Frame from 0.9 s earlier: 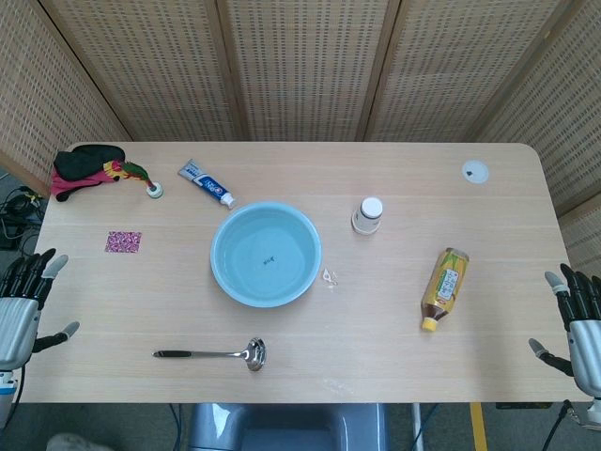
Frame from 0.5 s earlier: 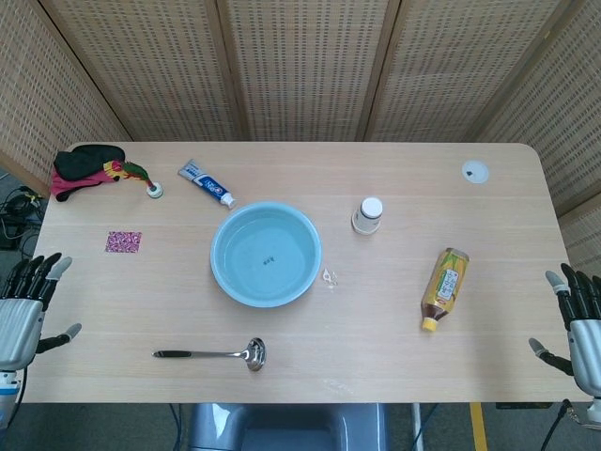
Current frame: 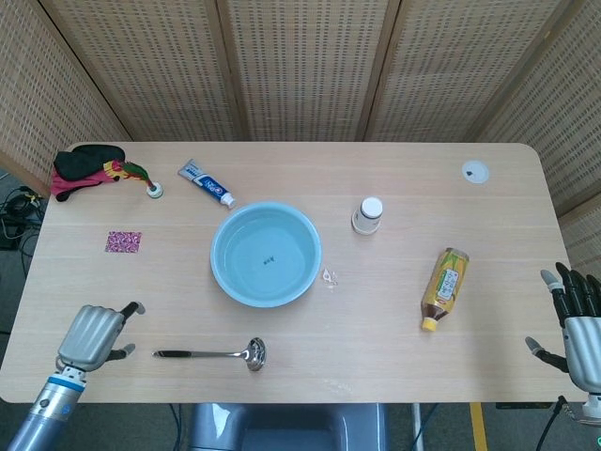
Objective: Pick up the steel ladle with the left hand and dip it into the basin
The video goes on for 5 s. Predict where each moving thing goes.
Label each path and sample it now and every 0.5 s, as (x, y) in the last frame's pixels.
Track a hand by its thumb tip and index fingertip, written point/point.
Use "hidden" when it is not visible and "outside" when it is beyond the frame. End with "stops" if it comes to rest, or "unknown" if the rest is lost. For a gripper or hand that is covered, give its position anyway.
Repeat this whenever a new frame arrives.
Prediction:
steel ladle with black handle: (211, 354) (211, 354) (211, 354) (211, 354) (211, 356) (209, 356) (207, 349) (213, 327) (220, 272) (233, 247) (236, 238)
left robot hand: (133, 347)/(143, 311) (165, 361)/(176, 332) (184, 368)/(196, 345) (187, 367)/(197, 347) (186, 365)/(196, 346) (183, 359)/(192, 342) (178, 349)/(187, 333) (184, 320)/(193, 305) (189, 267)/(196, 251) (204, 244)/(209, 231) (216, 237)/(221, 225)
right robot hand: (527, 338)/(543, 272) (527, 338)/(543, 270) (527, 337)/(542, 270) (527, 336)/(543, 270) (528, 336)/(544, 270) (529, 336)/(544, 270) (529, 336)/(544, 269) (530, 336)/(546, 268) (535, 333)/(553, 265) (538, 329)/(558, 262) (544, 327)/(566, 260)

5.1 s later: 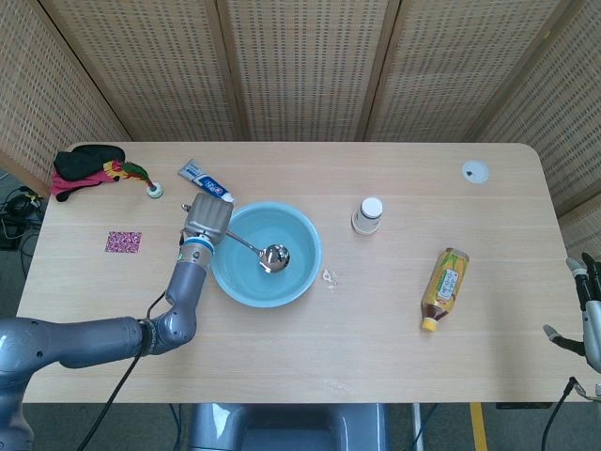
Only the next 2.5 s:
steel ladle with black handle: (237, 238) (242, 236) (246, 236) (249, 236) (255, 234) (252, 226)
left robot hand: (218, 237)/(224, 225) (230, 234)/(236, 224) (236, 235)/(242, 225) (240, 236)/(246, 226) (244, 233)/(249, 222) (238, 224)/(243, 212)

